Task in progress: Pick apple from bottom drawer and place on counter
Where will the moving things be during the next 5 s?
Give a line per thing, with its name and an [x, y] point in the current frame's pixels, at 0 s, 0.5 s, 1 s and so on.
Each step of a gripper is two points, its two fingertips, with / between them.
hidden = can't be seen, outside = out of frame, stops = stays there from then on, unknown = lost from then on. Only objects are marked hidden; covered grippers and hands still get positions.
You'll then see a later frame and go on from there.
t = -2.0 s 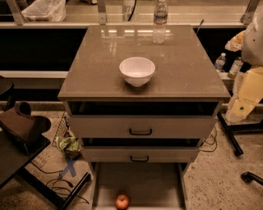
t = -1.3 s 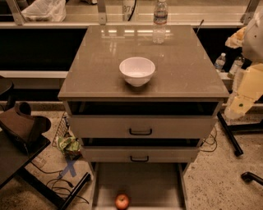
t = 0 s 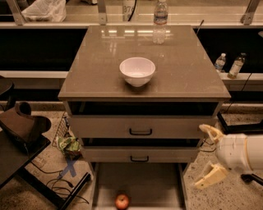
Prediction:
robot gripper: [200, 127]/[196, 186] [201, 131]/[194, 188] [199, 133]/[192, 190] [192, 138]/[182, 192] [178, 149]/[164, 196] [165, 159]/[157, 202] [153, 168]/[150, 208] [151, 169]/[148, 208] [143, 173]/[142, 208] [130, 179]/[133, 208] [123, 179]/[127, 208]

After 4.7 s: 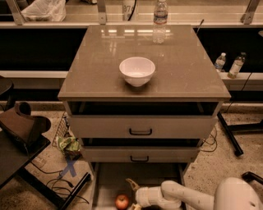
robot gripper: [127, 180]/[131, 208] [122, 178]/[125, 208] [120, 181]/[122, 208] [121, 186]/[120, 208] [122, 189]/[120, 208] [122, 189]/[120, 208] [121, 190]/[120, 208] [121, 190]/[119, 208] [121, 186]/[124, 208] [121, 182]/[128, 208] [120, 182]/[126, 208]

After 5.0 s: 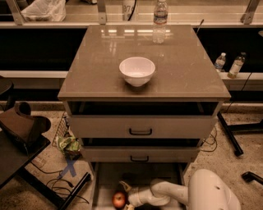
red apple: [119, 200] [119, 200] [120, 200] [121, 200] [122, 200] [132, 202] [145, 203] [158, 201] [164, 197] [166, 195] [175, 174]
robot gripper: [120, 182]/[126, 208] [118, 188]/[119, 208] [118, 190]/[118, 208] [119, 190]/[119, 208] [120, 189]/[120, 208] [129, 192]/[130, 208] [142, 191]/[141, 208] [156, 187]/[151, 208] [163, 183]/[154, 208] [166, 181]/[156, 206] [175, 162]/[164, 185]

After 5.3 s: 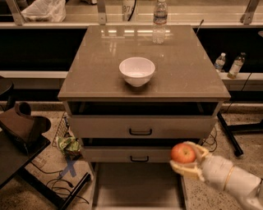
red apple: [184, 155] [193, 124] [194, 103] [191, 87] [181, 67] [168, 45] [143, 34] [138, 30] [132, 30] [124, 31] [119, 33]
robot gripper: [184, 144]/[171, 164] [194, 113]/[179, 134] [195, 92]/[180, 113] [192, 76]/[177, 99] [183, 56]/[169, 79] [171, 35]/[158, 57] [144, 25]/[134, 46] [139, 20]/[130, 42] [133, 21]/[124, 41] [125, 23]/[117, 41] [120, 25]/[112, 42]

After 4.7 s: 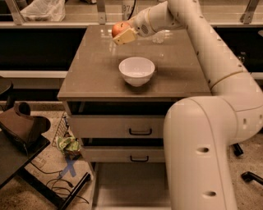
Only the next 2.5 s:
red apple: [122, 32] [118, 34] [113, 38] [109, 42] [108, 42] [107, 43]
robot gripper: [122, 24]/[114, 41] [118, 26]/[111, 43] [114, 30]/[106, 46] [110, 34]/[102, 50] [109, 34]/[101, 51] [108, 35]/[101, 51]

